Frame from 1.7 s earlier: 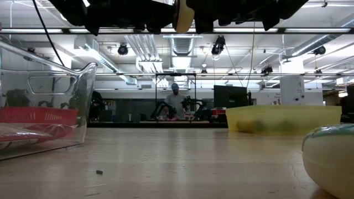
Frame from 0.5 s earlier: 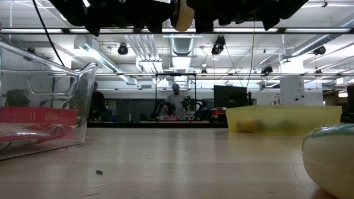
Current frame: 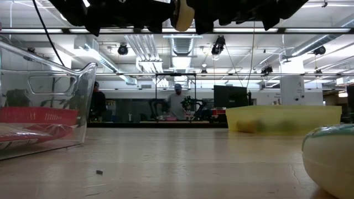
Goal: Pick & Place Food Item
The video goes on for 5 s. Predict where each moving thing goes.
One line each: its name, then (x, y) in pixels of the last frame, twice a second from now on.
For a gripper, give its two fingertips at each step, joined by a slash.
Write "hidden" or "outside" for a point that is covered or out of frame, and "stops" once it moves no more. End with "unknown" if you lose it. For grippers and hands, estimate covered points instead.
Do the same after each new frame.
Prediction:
round cream cheese wheel: (182, 10) (182, 10) (181, 11) (181, 11) (180, 12) (179, 13) (169, 22) (128, 42) (75, 70) (51, 86) (42, 97)
robot's left gripper: (177, 10)/(175, 8) (177, 10)/(175, 8) (177, 10)/(175, 8) (177, 10)/(175, 8) (177, 10)/(175, 8) (177, 11)/(175, 9) (167, 19)/(166, 18) (126, 37)/(127, 36) (75, 61)/(75, 61) (57, 70)/(58, 71) (44, 89)/(44, 89)
robot's right gripper: (185, 3)/(181, 8) (185, 2)/(181, 8) outside/(178, 10) outside/(177, 12) outside/(178, 15) outside/(202, 21) (230, 10)/(214, 33) (231, 17)/(213, 34) stops

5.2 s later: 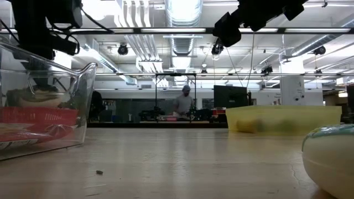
round cream cheese wheel: (40, 100) (42, 101) (44, 102) (46, 103) (46, 103) (48, 105) (36, 112) (36, 113) hidden hidden hidden
red plastic basket: (39, 121) (39, 121) (39, 121) (39, 121) (39, 121) (39, 121) (41, 121) (43, 121) stops
robot's left gripper: (45, 89)/(44, 90) (45, 90)/(45, 91) (45, 92)/(45, 93) (46, 97)/(46, 98) (47, 97)/(48, 97) (46, 97)/(48, 98) (41, 110)/(44, 111) (42, 112)/(45, 113) (41, 111)/(49, 112) (40, 112)/(52, 113) (43, 104)/(54, 104)

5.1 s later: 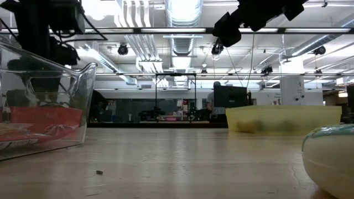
robot's left gripper: (43, 98)/(54, 99) (88, 70)/(97, 66) (137, 20)/(137, 11) outside (133, 3)/outside stops
robot's right gripper: (231, 17)/(213, 33) (231, 18)/(213, 33) (231, 17)/(213, 33) (231, 17)/(213, 33) (232, 17)/(213, 33) (227, 9)/(211, 29) (221, 1)/(207, 23) (207, 28)/(209, 48) (243, 36)/(242, 58) (265, 52)/(276, 85) outside

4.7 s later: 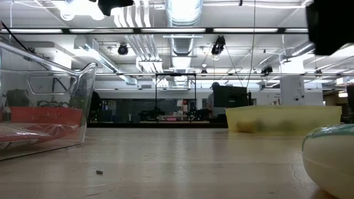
robot's right gripper: (310, 13)/(314, 58) outside outside outside outside outside outside outside outside outside outside

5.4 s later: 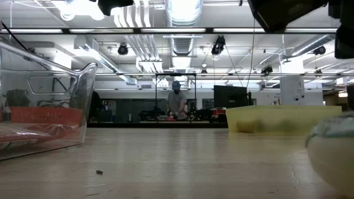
cheese wheel with green label: (350, 155) (321, 57) (264, 64) (207, 72) (175, 80) (158, 73) (163, 55) (170, 50) (176, 45) stops
robot's left gripper: (134, 3)/outside (134, 3)/outside (134, 3)/outside (134, 3)/outside (134, 3)/outside (133, 4)/outside (135, 6)/outside (135, 6)/outside (136, 4)/outside outside outside
robot's right gripper: outside (319, 72)/(318, 74) (235, 61)/(236, 61) (199, 72)/(201, 71) (179, 80)/(181, 78) (149, 67)/(152, 67) (180, 51)/(183, 50) (181, 44)/(184, 44) stops

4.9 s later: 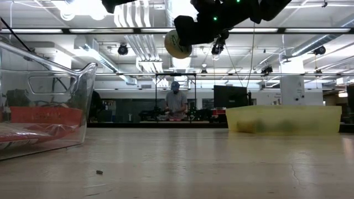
robot's left gripper: outside (149, 20)/(151, 12) (162, 40)/(166, 35) (166, 33)/(170, 27) (167, 39)/(172, 34) (168, 38)/(171, 35) stops
robot's right gripper: (180, 44)/(183, 44) (176, 42)/(179, 42) (175, 42)/(178, 42) (175, 41)/(178, 42) (175, 41)/(177, 41) (175, 41)/(177, 41) (175, 41)/(177, 42) (174, 41)/(178, 41) (172, 41)/(180, 41) stops

